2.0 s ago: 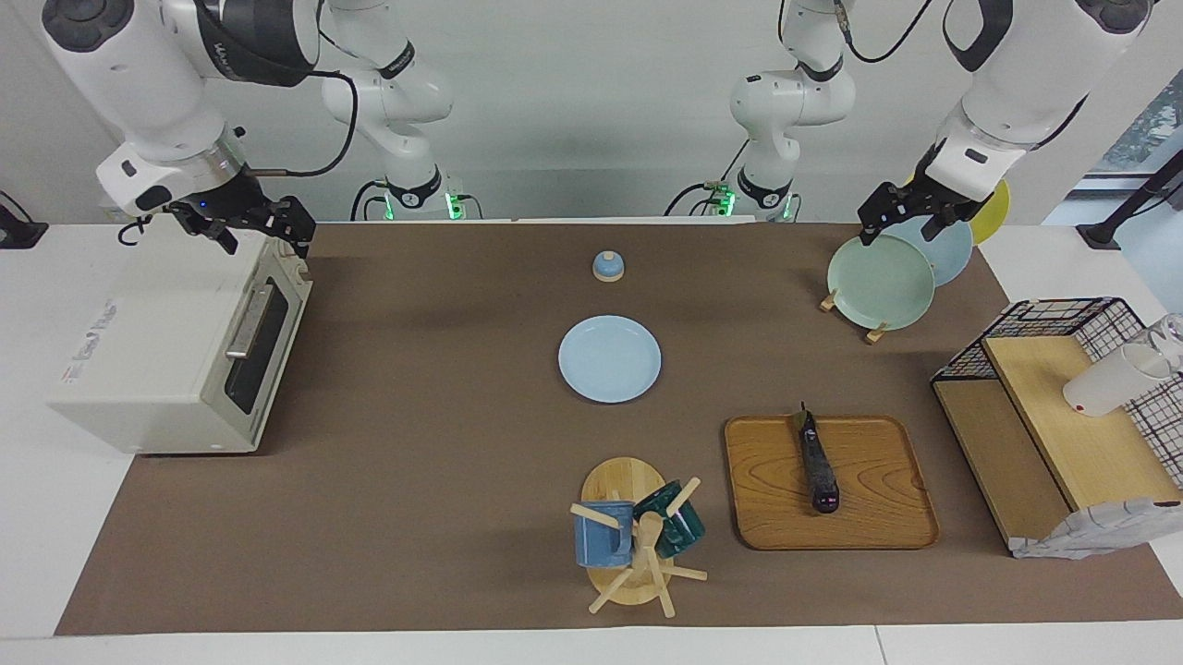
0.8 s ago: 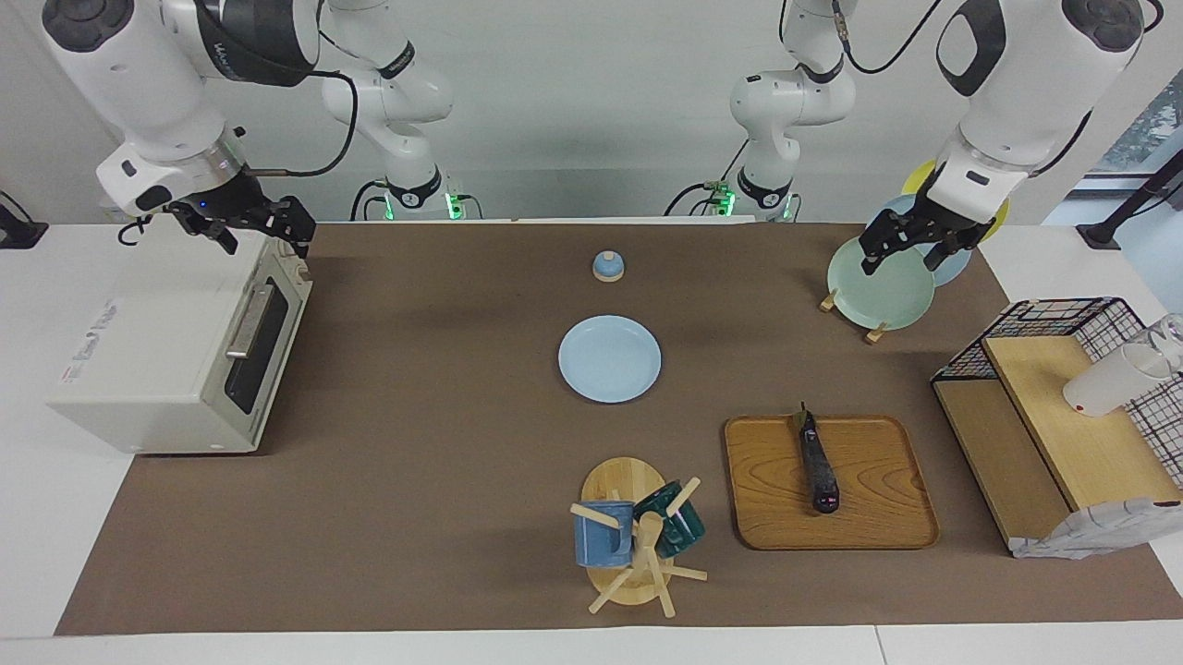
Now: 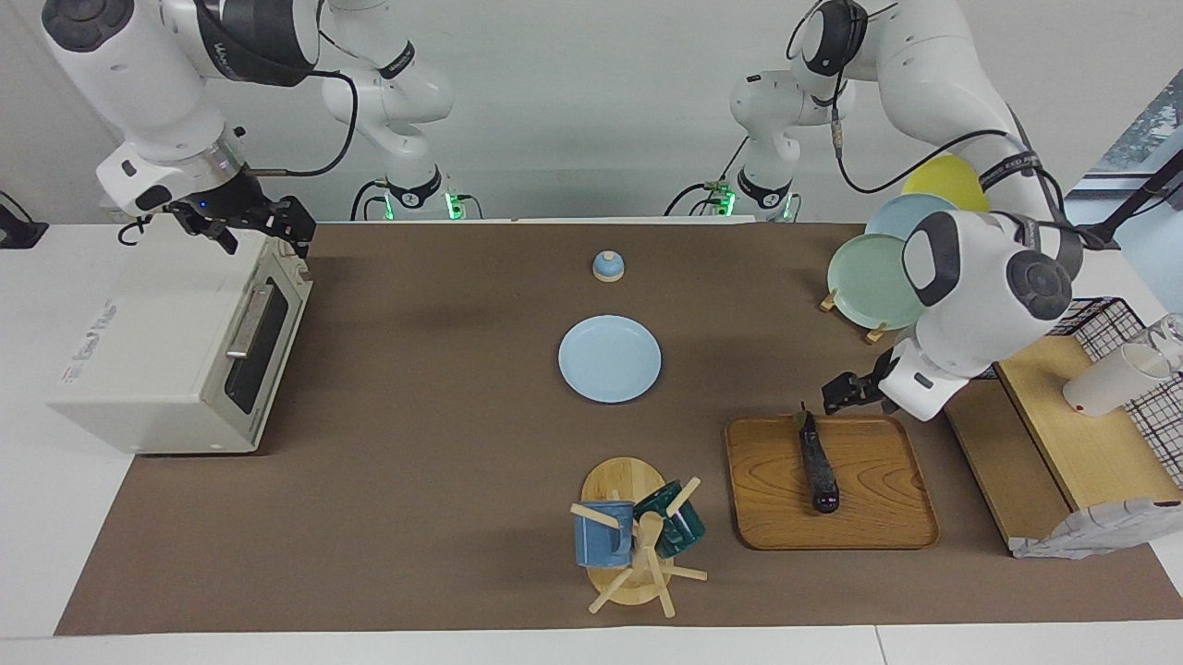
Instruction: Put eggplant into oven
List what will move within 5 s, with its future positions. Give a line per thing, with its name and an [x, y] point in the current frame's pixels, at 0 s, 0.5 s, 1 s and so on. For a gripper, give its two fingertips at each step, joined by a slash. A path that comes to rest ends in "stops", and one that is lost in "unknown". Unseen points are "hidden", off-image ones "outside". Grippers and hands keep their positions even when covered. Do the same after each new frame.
dark purple eggplant: [817, 464] [817, 464] [817, 464] [819, 461] [823, 455] [790, 399] [697, 330] [622, 318] [609, 337] [608, 347] [606, 353]
oven door with glass window: [264, 345] [264, 345] [264, 345] [264, 345] [264, 345] [272, 345] [297, 357] [318, 371] stops
robot's left gripper: [833, 411]/[887, 409] [810, 461]/[861, 462] [797, 462]/[848, 465] [798, 463]/[845, 466] [814, 461]/[833, 463] [807, 413]/[826, 412] [685, 327]/[704, 327] [603, 325]/[621, 325] [603, 350]/[620, 349] [601, 352]/[628, 351] [700, 329]/[752, 329]
robot's right gripper: [235, 250]/[301, 254] [243, 278]/[284, 280] [269, 309]/[270, 309] [256, 313]/[257, 313] [252, 316]/[253, 316] [270, 320]/[270, 320] [348, 358]/[349, 358] [374, 385]/[375, 385] [377, 390]/[378, 390] [400, 387]/[403, 387] [467, 364]/[481, 364]

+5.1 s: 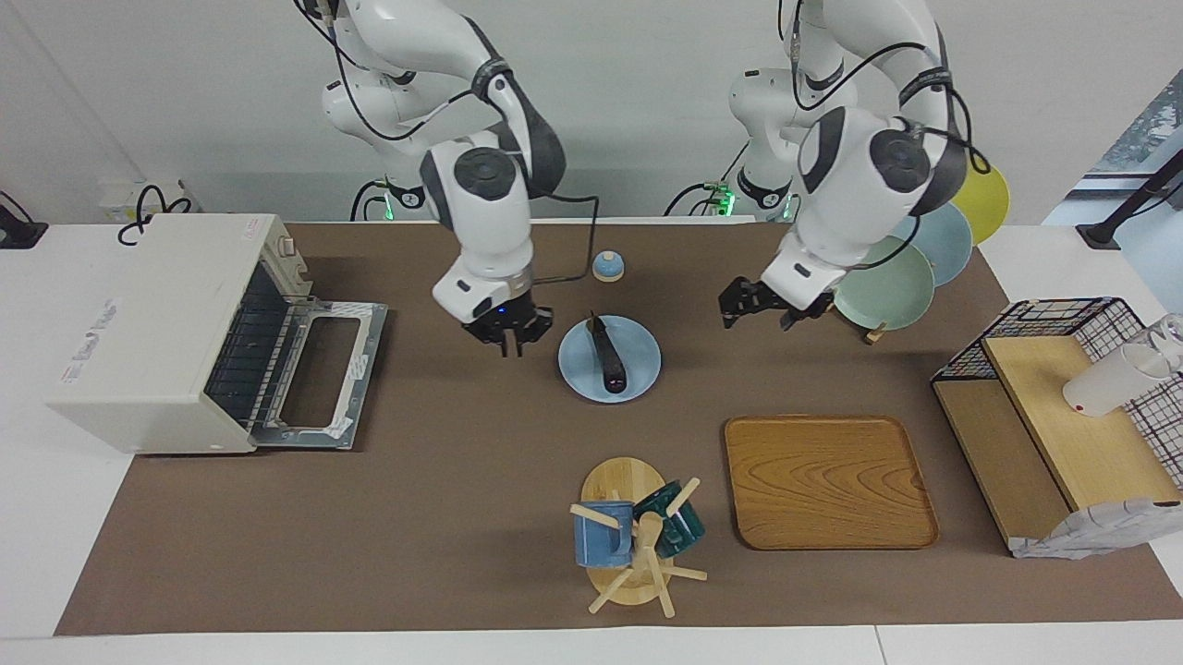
dark purple eggplant: [606, 355] [608, 357] [606, 357] [612, 360] [612, 360] [610, 359] [591, 356] [521, 357] [407, 359] [298, 354] [241, 348]
light blue plate: [610, 358] [610, 358] [610, 358] [612, 362] [612, 362] [610, 361] [594, 358] [525, 358] [413, 360] [309, 355] [255, 349]
robot's left gripper: [728, 326]/[781, 327] [846, 319]/[902, 317] [862, 282]/[922, 278] [864, 278]/[924, 274] [869, 250]/[932, 247] [870, 263]/[931, 260] stops
robot's right gripper: [502, 355]/[516, 355] [634, 351]/[646, 352] [648, 354]/[665, 353] [643, 351]/[660, 350] [649, 352]/[665, 351] [646, 355]/[660, 353] [646, 349]/[649, 349] [594, 345]/[595, 345] [395, 357]/[396, 357] [341, 337]/[343, 337] [308, 344]/[310, 344]

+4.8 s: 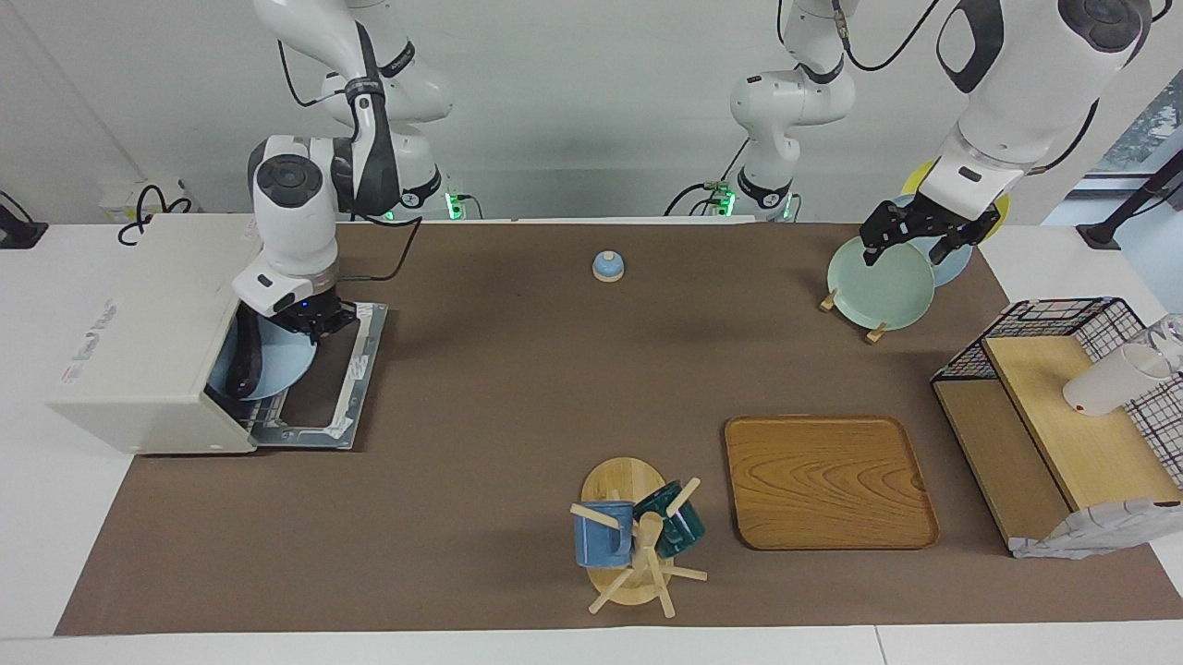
light blue plate: [257, 353] [254, 347] [259, 347] [261, 347] [261, 347] [248, 344] [222, 342] [211, 342] stops
oven door with glass window: [322, 373] [322, 373] [322, 373] [322, 373] [322, 373] [310, 365] [280, 351] [264, 345] stops
robot's right gripper: [316, 343]/[318, 343] [311, 341]/[315, 341] [351, 344]/[355, 344] [389, 382]/[390, 382] [378, 384]/[379, 384] [368, 376]/[368, 376] [284, 340]/[284, 340] [261, 308]/[261, 308] [262, 267]/[277, 265] [240, 265]/[306, 256] [229, 261]/[298, 253]

